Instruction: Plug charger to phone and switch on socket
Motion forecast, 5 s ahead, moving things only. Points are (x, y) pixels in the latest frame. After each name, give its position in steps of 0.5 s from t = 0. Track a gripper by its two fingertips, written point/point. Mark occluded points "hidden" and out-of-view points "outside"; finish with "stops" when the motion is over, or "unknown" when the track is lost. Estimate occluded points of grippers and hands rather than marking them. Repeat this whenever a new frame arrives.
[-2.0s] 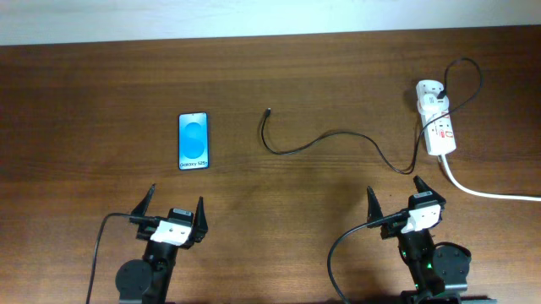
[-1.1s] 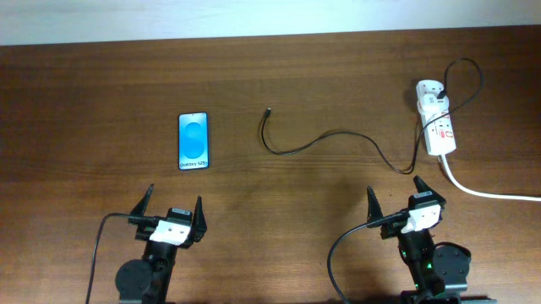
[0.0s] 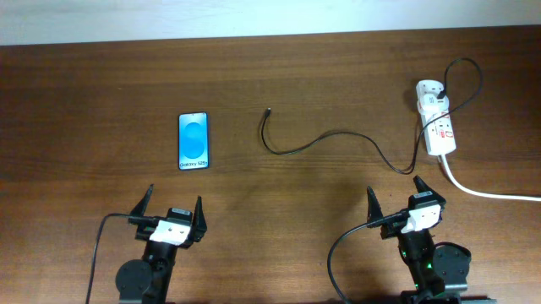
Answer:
robot's left gripper: (152, 188)/(197, 198) (152, 188)/(197, 198) (152, 188)/(197, 198) (145, 151)/(194, 163) (173, 102)/(213, 113) (174, 95)/(214, 103) (170, 114)/(208, 112) (175, 141)/(210, 138) (176, 145)/(210, 142) stops

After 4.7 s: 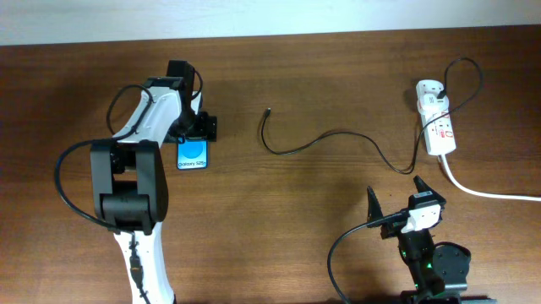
blue-screen smartphone: (192, 140) (193, 140) (194, 140) (194, 140) (195, 140) (195, 140) (197, 134) (199, 127) (207, 124) (222, 123) (231, 117)
robot's left gripper: (179, 143)/(212, 142) (179, 143)/(214, 142) (181, 143)/(212, 141) (181, 143)/(212, 142) (181, 143)/(213, 142) (183, 143)/(211, 142) (183, 142)/(210, 141) (185, 131)/(212, 130) (196, 127)/(222, 118) (222, 133)/(242, 112) (226, 131)/(238, 101)

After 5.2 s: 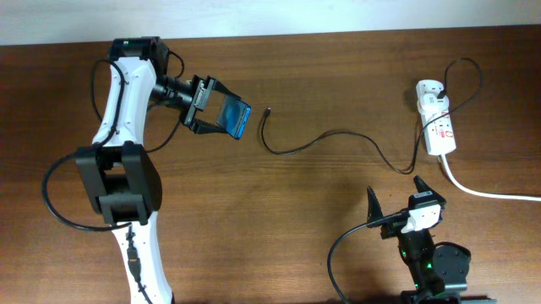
blue-screen smartphone: (233, 117) (238, 115) (239, 112) (239, 112) (240, 110) (240, 112) (241, 127) (262, 123) (284, 133) (296, 138) (296, 141)
robot's left gripper: (228, 129)/(239, 99) (232, 128)/(241, 97) (235, 126)/(242, 93) (235, 125)/(243, 93) (236, 123)/(243, 90) (237, 123)/(243, 90) (233, 141)/(246, 112) (251, 135)/(269, 110) (273, 143)/(293, 118) (288, 149)/(308, 124) (289, 148)/(309, 123)
robot's right gripper: (370, 187)/(414, 177) (370, 187)/(414, 177) (366, 188)/(406, 179) (359, 189)/(394, 180) (336, 182)/(362, 179) (326, 170)/(341, 170) (334, 156)/(354, 167) (318, 139)/(339, 150) (304, 135)/(321, 146) (300, 136)/(307, 141) (303, 136)/(303, 136)

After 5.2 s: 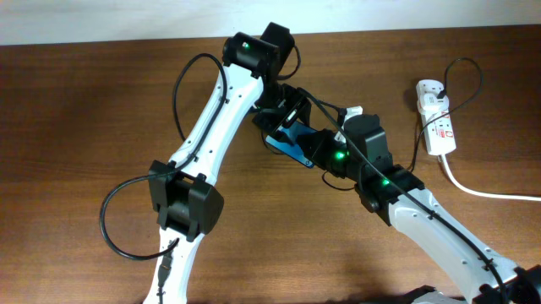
blue-screen smartphone: (295, 143) (334, 139) (359, 111) (336, 68) (322, 68) (320, 62) (313, 55) (255, 33) (208, 31) (186, 30) (186, 31)
robot's left gripper: (292, 144)/(307, 125) (285, 126)/(307, 105) (298, 86)/(317, 63) (310, 69)/(321, 50) (316, 68)/(325, 58) (318, 54)/(322, 47) (321, 49)/(321, 48) (241, 19)/(241, 19) (185, 14)/(185, 13) (179, 14)/(179, 13) (179, 15)/(179, 14)
robot's right gripper: (301, 139)/(302, 139) (339, 138)/(339, 138) (382, 118)/(383, 118) (330, 72)/(330, 72) (324, 70)/(324, 70) (324, 67)/(324, 67) (325, 64)/(323, 68) (315, 80)/(317, 99) (293, 101)/(315, 108) (265, 105)/(281, 110) (256, 116)/(269, 121)

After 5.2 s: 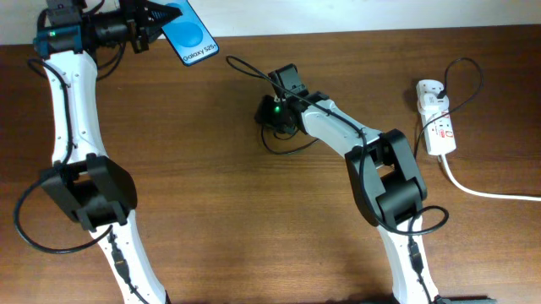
blue-screen smartphone: (186, 31) (187, 33) (191, 36) (216, 40) (241, 44) (266, 49) (272, 50) (272, 50) (272, 50) (276, 51) (276, 51)
black charger cable: (372, 141) (374, 141) (383, 142) (395, 144) (388, 141) (382, 137) stops
robot's left gripper: (179, 15)/(179, 14) (180, 17)/(180, 16) (182, 17)/(182, 17) (225, 23)/(225, 23) (270, 34)/(270, 34) (273, 35)/(273, 35) (273, 35)/(273, 35) (274, 35)/(274, 35) (275, 36)/(275, 35) (279, 37)/(279, 36) (280, 37)/(280, 37)
robot's right gripper: (257, 116)/(266, 120) (277, 125)/(277, 125) (281, 113)/(282, 113) (313, 151)/(313, 150) (293, 127)/(293, 127) (280, 117)/(280, 117) (281, 115)/(281, 115) (281, 115)/(281, 115) (280, 115)/(280, 115) (280, 116)/(280, 116) (284, 113)/(284, 113)

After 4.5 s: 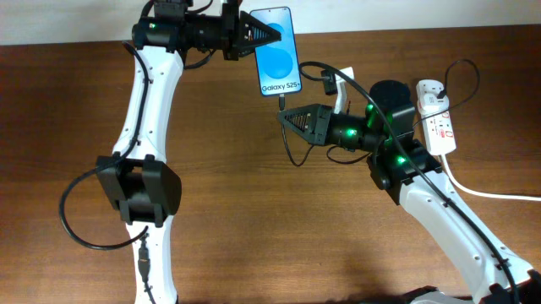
blue-screen smartphone: (276, 51) (276, 51) (277, 51) (275, 61) (264, 89) (256, 109) (249, 128) (244, 133) (240, 137) stops
black charger cable: (380, 137) (381, 136) (381, 136) (380, 140) (375, 149) (371, 152) (368, 155) stops
robot's left gripper: (279, 37)/(279, 36) (280, 37)/(280, 37) (281, 37)/(281, 37) (278, 36)/(278, 36) (265, 78)/(266, 78) (258, 99)/(259, 99) (249, 116)/(249, 116) (244, 124)/(249, 122) (217, 131)/(234, 128) (173, 54)/(214, 50) (147, 48)/(197, 44)
robot's right gripper: (280, 116)/(280, 116) (284, 113)/(284, 113) (284, 109)/(287, 109) (292, 147)/(301, 148) (314, 161)/(333, 162) (314, 162)/(335, 164) (314, 162)/(335, 164) (314, 163)/(335, 165) (314, 165)/(335, 168) (415, 136)/(441, 151) (471, 131)/(496, 152)

